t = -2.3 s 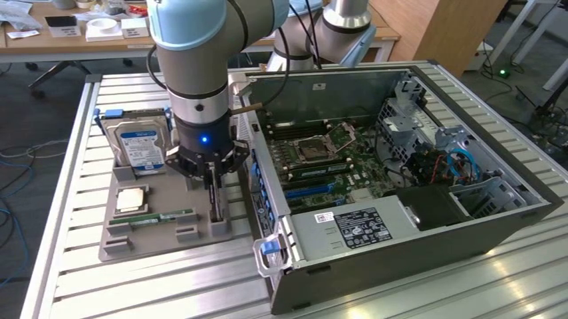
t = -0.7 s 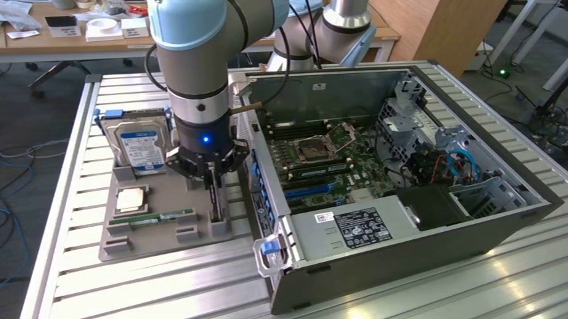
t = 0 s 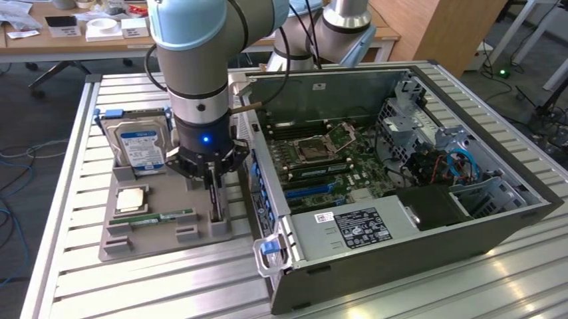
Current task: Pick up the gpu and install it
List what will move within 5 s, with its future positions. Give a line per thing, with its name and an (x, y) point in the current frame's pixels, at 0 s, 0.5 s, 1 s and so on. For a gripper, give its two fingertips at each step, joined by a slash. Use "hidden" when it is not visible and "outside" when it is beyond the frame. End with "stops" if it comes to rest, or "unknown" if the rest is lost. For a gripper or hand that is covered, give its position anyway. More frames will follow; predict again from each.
black graphics card: (214, 186) (214, 184) (214, 182) (213, 178) (213, 174) (212, 170) (210, 161) (209, 151) (209, 141) (208, 133) (207, 121)
gripper: (218, 182)/(209, 183) (218, 181)/(209, 182) (217, 178)/(208, 179) (217, 174)/(208, 175) (217, 169)/(207, 170) (216, 163)/(206, 164) (215, 155)/(205, 157) (215, 147)/(204, 149) (214, 139)/(203, 140) (213, 130)/(202, 131) (212, 120)/(201, 122)

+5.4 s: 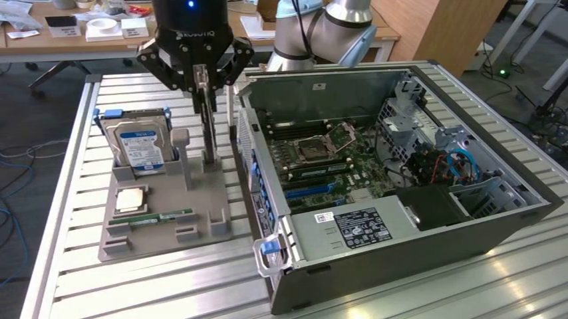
black graphics card: (206, 111) (205, 104) (204, 99) (205, 99) (210, 99) (220, 98) (234, 97) (250, 95) (267, 94) (284, 94) (298, 93)
gripper: (212, 113)/(200, 114) (211, 105)/(199, 106) (211, 102)/(199, 103) (211, 102)/(199, 103) (214, 101)/(202, 102) (224, 101)/(212, 102) (237, 100)/(225, 100) (252, 98)/(241, 99) (267, 97)/(256, 98) (281, 96)/(271, 97) (295, 95)/(284, 95)

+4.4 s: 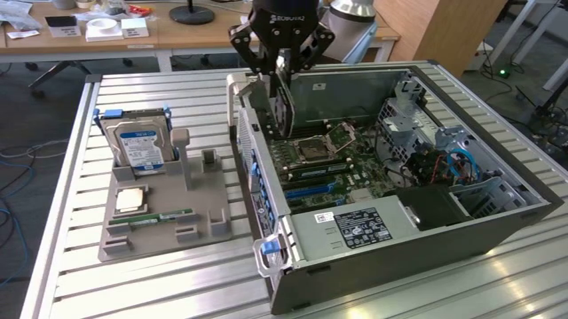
black graphics card: (281, 94) (295, 93) (307, 92) (316, 91) (325, 91) (334, 90) (342, 89) (351, 89) (357, 88) (359, 88) (368, 87)
gripper: (279, 96)/(268, 97) (292, 95)/(282, 96) (304, 94)/(294, 95) (314, 93)/(304, 94) (323, 92)/(314, 93) (332, 91)/(322, 92) (340, 91)/(330, 92) (348, 90)/(338, 91) (353, 90)/(344, 90) (357, 89)/(348, 90) (364, 89)/(355, 89)

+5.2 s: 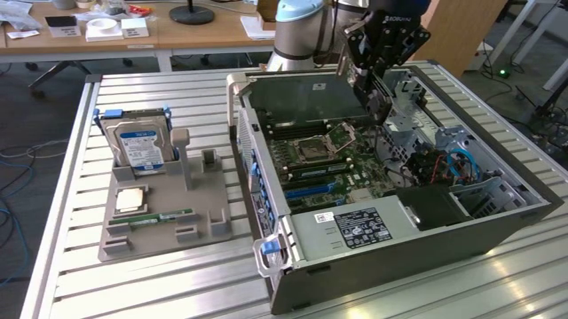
black graphics card: (371, 87) (382, 86) (389, 85) (392, 85) (395, 85) (399, 84) stops
gripper: (367, 88)/(358, 89) (378, 88)/(369, 88) (389, 87)/(380, 87) (396, 86)/(388, 87) stops

